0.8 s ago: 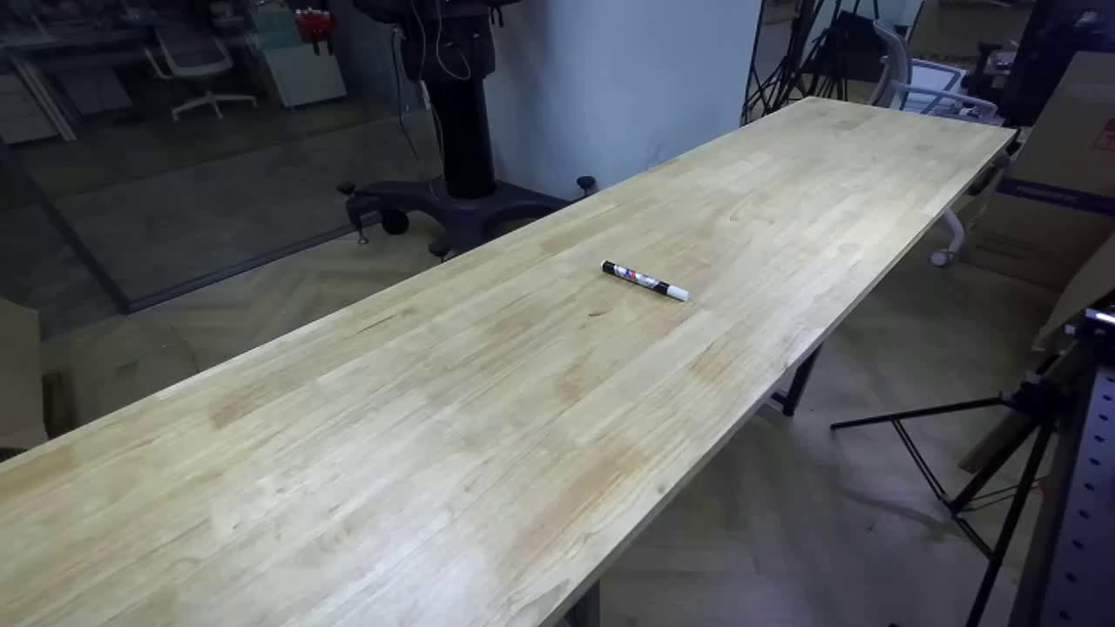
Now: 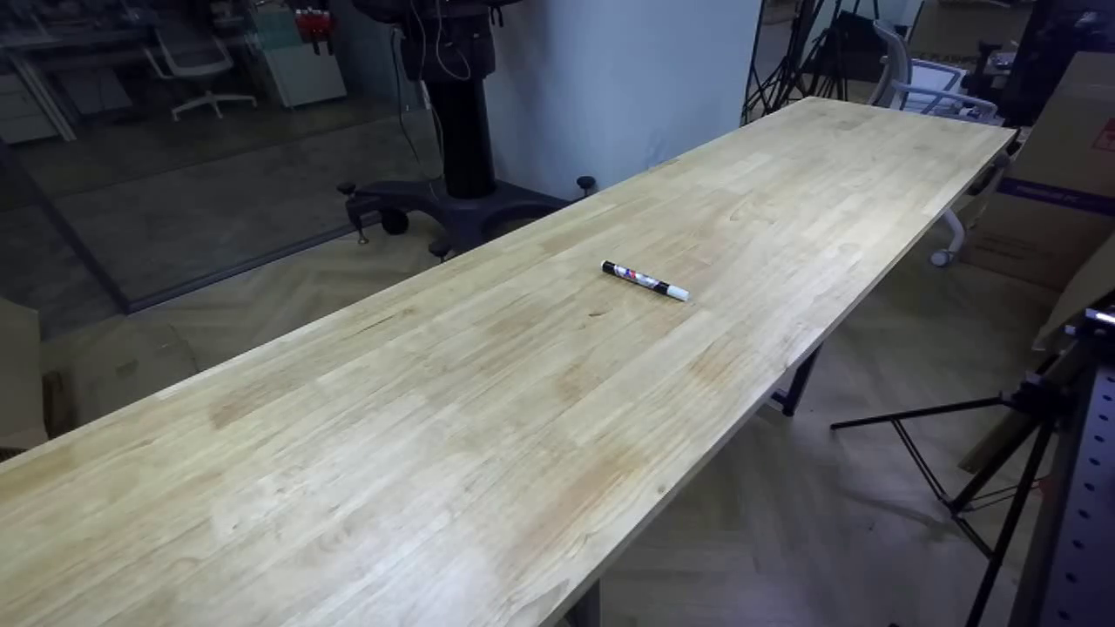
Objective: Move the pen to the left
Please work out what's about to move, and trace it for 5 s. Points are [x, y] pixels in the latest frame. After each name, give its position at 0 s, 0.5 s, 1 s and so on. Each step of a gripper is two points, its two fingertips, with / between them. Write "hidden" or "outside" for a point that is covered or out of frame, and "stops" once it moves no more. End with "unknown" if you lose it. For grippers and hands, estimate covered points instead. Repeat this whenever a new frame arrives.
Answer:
black marker pen with white cap: [645, 280] [645, 280] [645, 280] [645, 280] [645, 280] [645, 280] [645, 280] [645, 280] [645, 278] [631, 286] [597, 309]
gripper: outside [978, 14]/outside [866, 109]/[831, 125] [766, 190]/[736, 219] [752, 195]/[719, 222] [716, 210]/[683, 233] [695, 259]/[671, 283] [652, 261]/[632, 286] [633, 269]/[623, 281] [619, 269]/[615, 275] [581, 284]/[575, 290]

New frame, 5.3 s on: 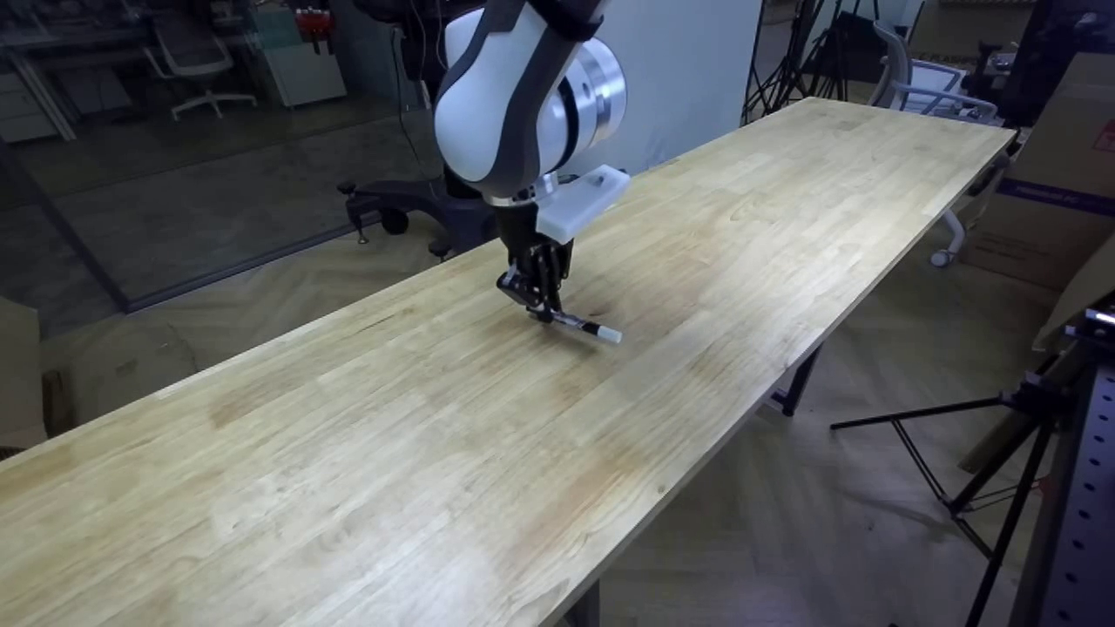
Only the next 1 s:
gripper: [553, 314]/[546, 320] [556, 326]/[547, 333] [574, 299]/[544, 323]

